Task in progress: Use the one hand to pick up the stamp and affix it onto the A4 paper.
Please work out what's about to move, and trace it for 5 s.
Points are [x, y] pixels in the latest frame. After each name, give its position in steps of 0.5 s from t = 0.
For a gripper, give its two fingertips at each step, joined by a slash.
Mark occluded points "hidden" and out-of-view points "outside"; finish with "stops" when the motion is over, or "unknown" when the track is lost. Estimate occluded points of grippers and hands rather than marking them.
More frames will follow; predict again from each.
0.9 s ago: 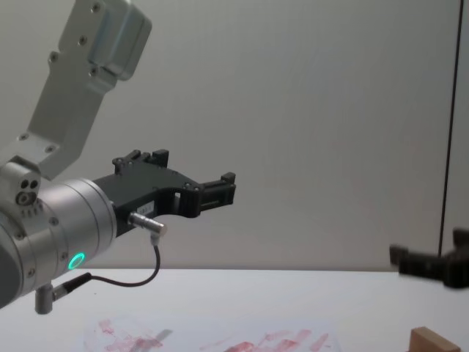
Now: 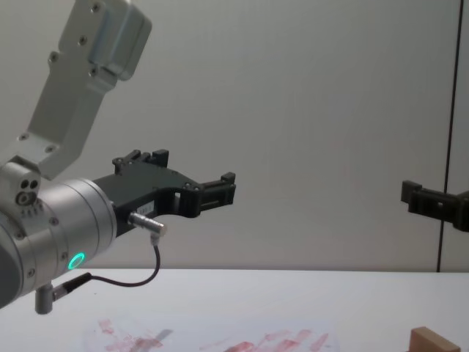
wooden block stamp: [434, 348] [434, 348] [434, 348] [434, 348] [434, 348] [434, 348] [428, 348] [418, 349] [396, 323] [340, 288] [290, 292]
right gripper: [407, 191]/[468, 175] [409, 193]/[468, 177] [422, 218]/[468, 201] [452, 293]/[468, 271] [428, 337]/[468, 312] [394, 351]/[454, 330] [395, 351]/[447, 339] [395, 351]/[436, 344] [376, 324]/[409, 318] [321, 287]/[353, 281] [265, 300]/[296, 294]

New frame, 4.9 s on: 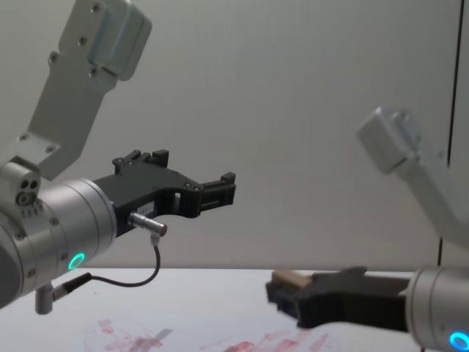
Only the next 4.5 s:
wooden block stamp: [290, 292] hidden hidden [257, 329] [302, 289] [375, 258] [433, 286] [444, 313] hidden [435, 351]
right gripper: [272, 291]/[303, 285] [238, 335]/[269, 333] [221, 351]/[251, 351] [231, 341]/[262, 336] [282, 289]/[315, 283] [353, 258]/[387, 252] [412, 289]/[445, 282] [422, 321]/[453, 313] [414, 341]/[445, 327] [401, 350]/[455, 328]

